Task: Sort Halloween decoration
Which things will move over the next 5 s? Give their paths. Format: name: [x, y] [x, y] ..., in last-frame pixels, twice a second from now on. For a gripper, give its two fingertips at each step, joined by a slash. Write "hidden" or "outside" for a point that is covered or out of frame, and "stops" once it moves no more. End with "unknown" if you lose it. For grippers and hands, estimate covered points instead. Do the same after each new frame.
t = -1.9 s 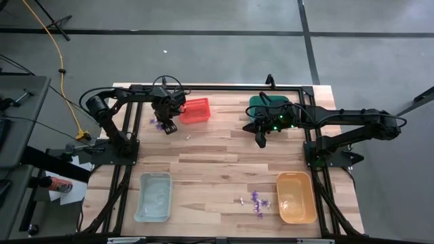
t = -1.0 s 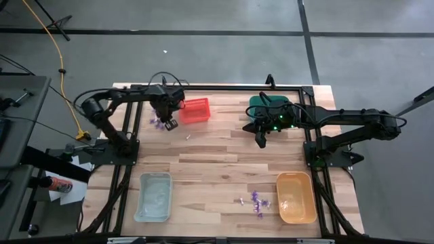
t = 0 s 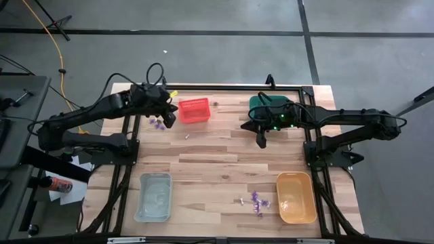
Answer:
small dark decoration: [216, 104] [228, 121] hidden hidden hidden hidden hidden hidden hidden hidden hidden
robot's right gripper: [241, 127]/[241, 127] [241, 123]/[241, 123] [223, 123]/[225, 118] [221, 119]/[227, 115] [226, 121]/[233, 117] [226, 125]/[232, 121] [225, 125]/[231, 121] [228, 124]/[230, 123] [226, 119]/[227, 117] [231, 97]/[232, 95] [243, 104]/[244, 102]

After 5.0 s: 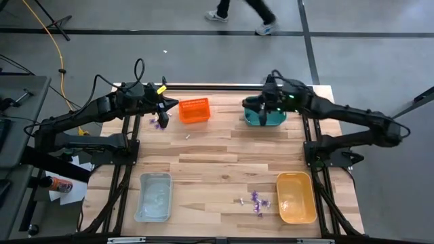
robot's left gripper: [178, 102]/[178, 102] [178, 101]/[178, 101] [178, 101]/[178, 101] [178, 101]/[178, 101] [178, 101]/[178, 101] [178, 101]/[178, 101] [178, 101]/[178, 101] [179, 103]/[179, 103] [168, 102]/[169, 102] [155, 113]/[161, 115] [156, 119]/[163, 121]
robot's right gripper: [243, 104]/[244, 102] [248, 104]/[248, 101] [258, 98]/[259, 97] [259, 112]/[261, 112] [257, 109]/[261, 108] [251, 107]/[258, 105] [239, 107]/[241, 100] [233, 108]/[233, 107] [233, 108]/[233, 108] [235, 111]/[235, 111] [236, 113]/[236, 113]

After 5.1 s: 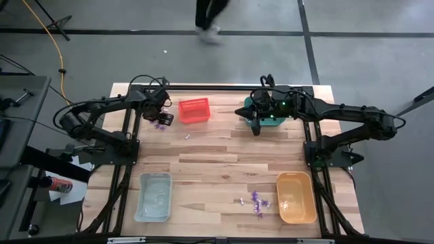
robot's left gripper: [156, 120]/[163, 123] [159, 119]/[166, 121] [158, 121]/[165, 124] [159, 122]/[163, 123] [158, 119]/[160, 120] [173, 87]/[174, 88] [195, 110]/[195, 113] [201, 114]/[201, 117] [223, 108]/[224, 110] [255, 114]/[256, 116] [257, 110]/[258, 115]
robot's right gripper: [236, 113]/[236, 113] [236, 111]/[236, 111] [236, 111]/[236, 111] [236, 111]/[236, 111] [236, 111]/[236, 111] [237, 108]/[237, 108] [234, 113]/[234, 113] [234, 115]/[234, 115] [247, 95]/[247, 95] [250, 90]/[250, 90] [250, 92]/[250, 92]

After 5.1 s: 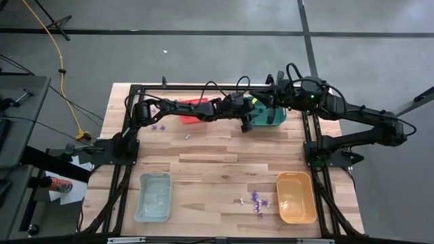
robot's left gripper: [256, 109]/[258, 115] [229, 98]/[232, 104] [205, 110]/[206, 113] [200, 117]/[200, 117] stops
robot's right gripper: [250, 92]/[250, 92] [256, 91]/[256, 91] [251, 118]/[251, 118] [245, 117]/[245, 117] [237, 147]/[237, 146] [250, 208]/[251, 203] [242, 205]/[246, 200] [240, 202]/[245, 199] [240, 202]/[245, 198] [246, 193]/[246, 193] [259, 163]/[259, 163]

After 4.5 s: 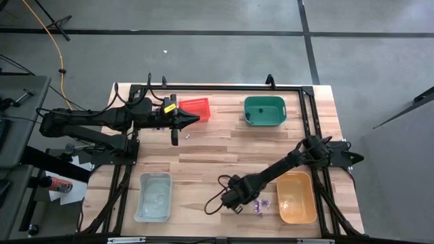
small white decoration: hidden hidden hidden [240, 117] [235, 113] [235, 114] [235, 117] hidden hidden [285, 205] [285, 205]
robot's right gripper: [246, 193]/[246, 193] [259, 163]/[259, 163] [257, 142]/[257, 142] [237, 117]/[237, 117] [234, 114]/[234, 114] [234, 114]/[234, 114] [246, 162]/[246, 162] [289, 198]/[289, 198] [293, 193]/[295, 189] [256, 177]/[257, 170] [236, 130]/[238, 123]

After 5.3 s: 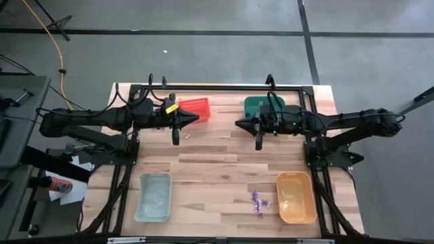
small white decoration: [188, 137] [188, 137] hidden hidden hidden hidden [213, 135] [224, 141] [263, 165] [280, 174] [284, 179]
robot's left gripper: [199, 117]/[199, 117] [201, 105]/[201, 107] [183, 127]/[188, 131] [184, 134]/[190, 139] [188, 140]/[188, 140] [201, 133]/[201, 133] [212, 136]/[212, 136] [225, 144]/[225, 144] [264, 168]/[264, 168] [282, 177]/[282, 177] [283, 178]/[283, 180]
robot's right gripper: [235, 123]/[236, 122] [235, 121]/[235, 121] [236, 123]/[236, 122] [236, 122]/[236, 122] [236, 123]/[236, 123] [236, 125]/[236, 125] [236, 126]/[236, 126] [238, 110]/[238, 110] [254, 88]/[254, 88] [253, 91]/[253, 91] [253, 91]/[253, 91]

